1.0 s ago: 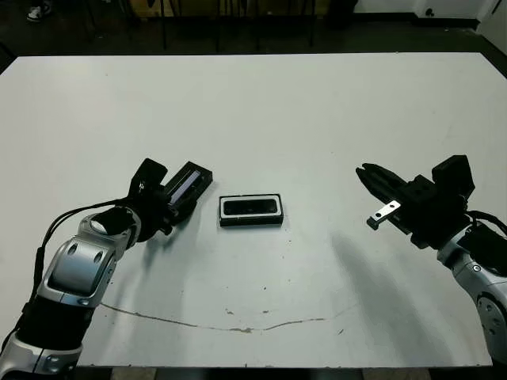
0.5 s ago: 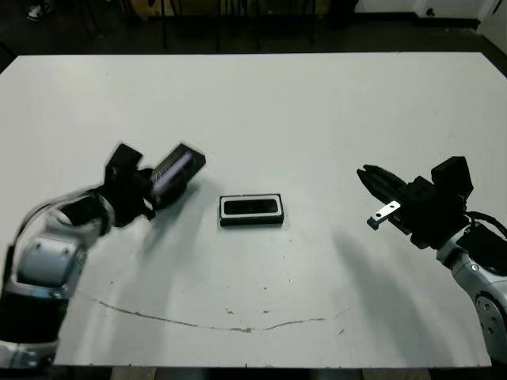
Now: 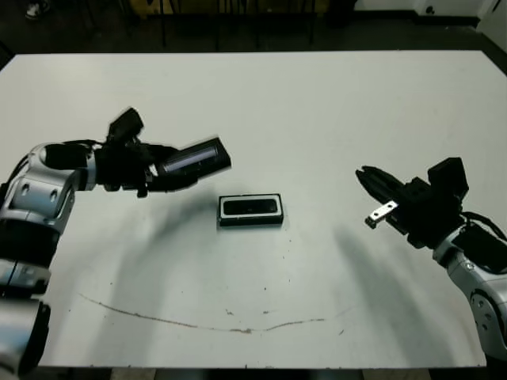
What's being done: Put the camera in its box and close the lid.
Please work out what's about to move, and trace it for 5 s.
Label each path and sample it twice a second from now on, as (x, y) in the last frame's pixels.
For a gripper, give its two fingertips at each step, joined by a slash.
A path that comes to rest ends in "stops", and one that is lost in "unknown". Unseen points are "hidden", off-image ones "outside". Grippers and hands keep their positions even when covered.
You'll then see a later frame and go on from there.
black box lid: (193, 162) (204, 175) (214, 187) (225, 199) (227, 198) (241, 199) (249, 202) (258, 205) (262, 208) (258, 209) (253, 209)
left gripper: (184, 154)/(198, 180) (194, 166)/(206, 193) (204, 178)/(214, 206) (214, 191)/(222, 219) (215, 194)/(225, 219) (231, 192)/(238, 222) (239, 192)/(247, 223) (248, 192)/(255, 225) (253, 193)/(258, 227) (260, 192)/(263, 232) (235, 187)/(238, 233)

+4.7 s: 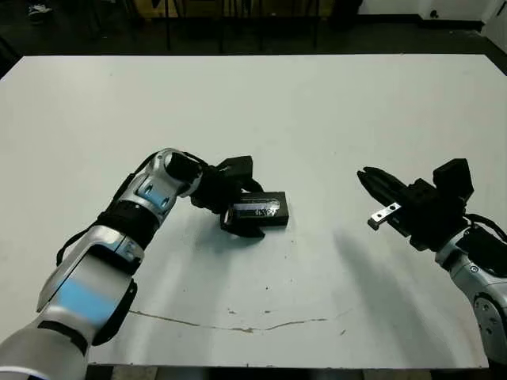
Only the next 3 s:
left gripper: (263, 191)/(265, 236) (215, 184)/(220, 231) (173, 166)/(187, 212) (197, 148)/(223, 178) (251, 168)/(271, 175) (255, 183)/(267, 186) (257, 192)/(264, 193)

